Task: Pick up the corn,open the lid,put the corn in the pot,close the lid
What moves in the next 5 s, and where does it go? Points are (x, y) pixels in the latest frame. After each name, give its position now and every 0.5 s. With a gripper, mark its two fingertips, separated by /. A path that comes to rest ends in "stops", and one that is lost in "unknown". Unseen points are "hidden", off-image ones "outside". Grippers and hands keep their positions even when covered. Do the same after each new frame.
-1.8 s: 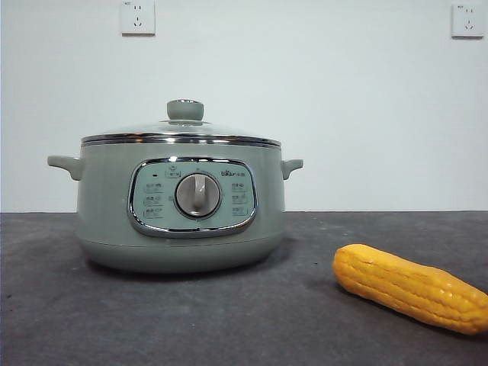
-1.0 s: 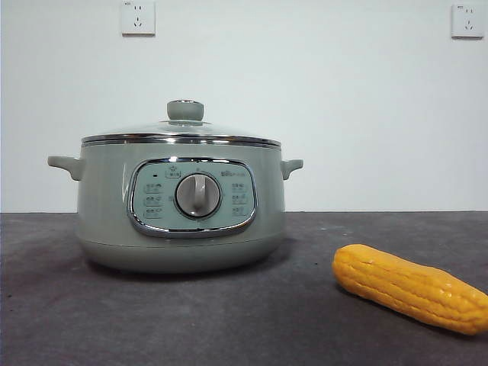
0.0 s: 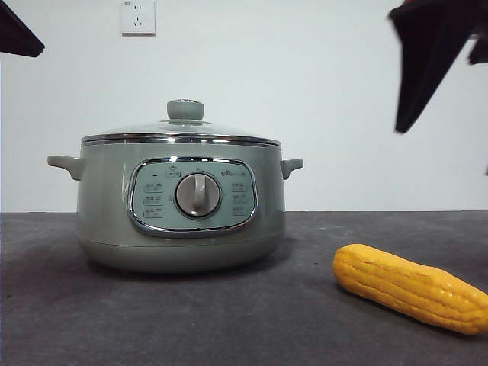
yellow corn cob: (412, 290) (412, 290) (412, 290) (412, 291) (427, 197) (453, 120) (452, 103) (442, 100) (428, 93) (343, 53) (227, 100)
glass lid with green knob: (181, 130) (181, 130) (181, 130) (181, 130) (181, 130) (181, 130) (181, 130) (181, 130) (181, 130) (139, 80) (39, 42)
left gripper: (40, 54)/(44, 47) (42, 56)/(46, 49) (46, 70)/(49, 63) (49, 76)/(53, 69) (73, 54)/(90, 14) (105, 82)/(144, 50) (140, 110)/(191, 94) (162, 120)/(212, 115) (169, 119)/(208, 118) (129, 61)/(162, 62) (31, 17)/(54, 16)
right gripper: (400, 133)/(486, 173) (344, 226)/(433, 239) (342, 287)/(431, 281) (372, 291)/(412, 282) (392, 196)/(435, 191) (425, 121)/(464, 115) (424, 102)/(463, 95) (412, 99)/(451, 90) (393, 90)/(434, 81) (315, 49)/(355, 46) (207, 100)/(241, 100)

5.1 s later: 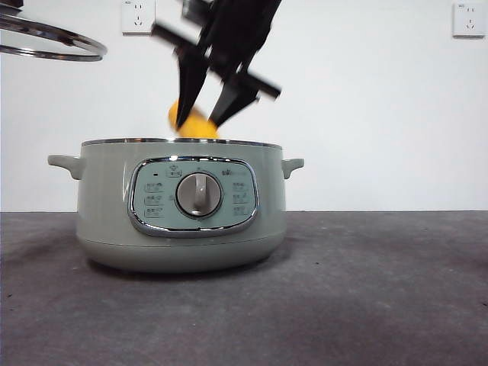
glass lid with green knob: (8, 37) (6, 36) (22, 31) (91, 62) (159, 106) (176, 127) (181, 130) stops
left gripper: (0, 11)/(19, 9) (0, 11)/(17, 9) outside outside (146, 84)/(185, 86) (165, 113)/(200, 115) (168, 116)/(206, 114) (159, 108)/(210, 99) outside outside outside
right gripper: (178, 129)/(210, 128) (165, 181)/(206, 182) (203, 60)/(265, 68) outside outside outside outside outside outside outside outside

